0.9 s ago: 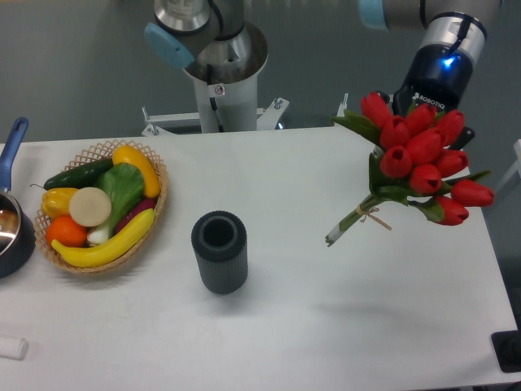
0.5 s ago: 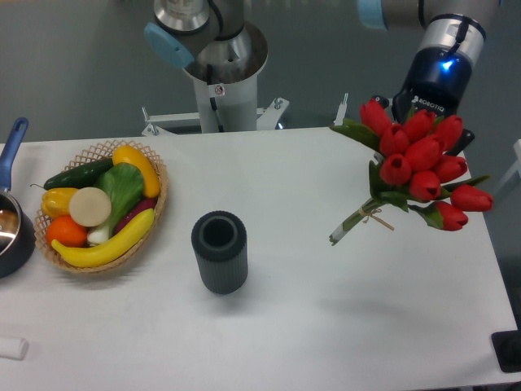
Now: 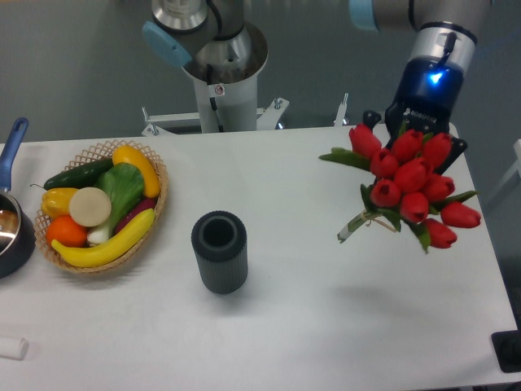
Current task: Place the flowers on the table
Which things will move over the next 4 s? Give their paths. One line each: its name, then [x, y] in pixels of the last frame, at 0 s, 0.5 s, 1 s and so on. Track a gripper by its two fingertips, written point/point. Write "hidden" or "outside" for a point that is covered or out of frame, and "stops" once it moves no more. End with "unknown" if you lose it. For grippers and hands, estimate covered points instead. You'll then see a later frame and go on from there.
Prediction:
red tulip bouquet: [406, 185] [385, 213] [381, 226] [363, 242] [340, 258] [325, 271] [317, 279] [312, 285] [310, 287]
gripper: [405, 201]/[374, 190] [387, 218]/[358, 209] [396, 221]/[368, 215] [382, 234]/[358, 228] [358, 246]/[339, 238] [345, 259]/[327, 249] [335, 270]/[319, 260] [335, 273]/[315, 260] [360, 261]/[319, 240]

